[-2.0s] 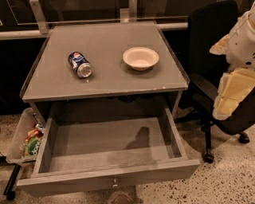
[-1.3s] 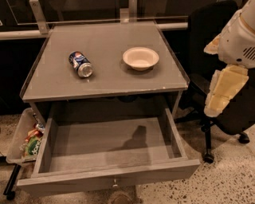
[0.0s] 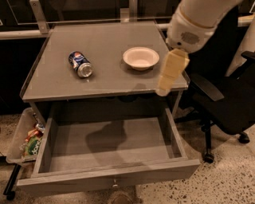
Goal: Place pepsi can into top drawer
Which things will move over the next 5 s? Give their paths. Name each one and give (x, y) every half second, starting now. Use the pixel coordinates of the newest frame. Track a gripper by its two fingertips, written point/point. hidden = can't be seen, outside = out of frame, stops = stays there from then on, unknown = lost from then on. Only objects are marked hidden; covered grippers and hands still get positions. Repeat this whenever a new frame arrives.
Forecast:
robot gripper with yellow fingers: (161, 94)/(167, 41) (132, 75)/(145, 29) (113, 68)/(129, 27) (98, 65)/(118, 29) (83, 58)/(106, 29) (76, 59)/(100, 33) (69, 61)/(97, 39) (67, 65)/(97, 44) (66, 69)/(96, 49) (67, 72)/(96, 53) (70, 73)/(94, 57)

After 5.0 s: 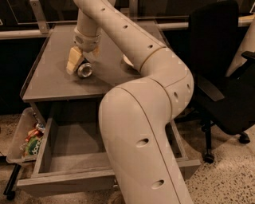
blue pepsi can: (81, 65) (81, 63) (80, 62) (82, 62) (89, 65) (96, 70) (97, 76) (102, 79) (111, 95) (116, 111) (116, 126)
robot gripper with yellow fingers: (70, 73)/(94, 57) (73, 72)/(91, 59) (76, 71)/(88, 60) (78, 71)/(89, 60) (84, 74)/(97, 63) (90, 79)/(103, 67) (91, 86)/(104, 73) (95, 90)/(109, 76) (102, 105)/(119, 92) (106, 122)/(124, 108) (106, 136)/(124, 123)

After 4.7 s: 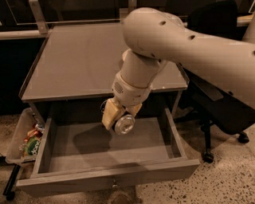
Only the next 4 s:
blue pepsi can: (118, 116) (115, 130) (113, 139) (111, 143) (112, 143) (113, 146) (113, 146) (113, 148) (114, 151)
robot gripper with yellow fingers: (107, 128)/(125, 114) (105, 141)/(123, 128) (103, 148)/(121, 136) (102, 151)/(119, 140) (103, 151)/(119, 141) (104, 153)/(120, 143) (104, 153)/(120, 143) (100, 153)/(124, 143) (92, 151)/(132, 141)

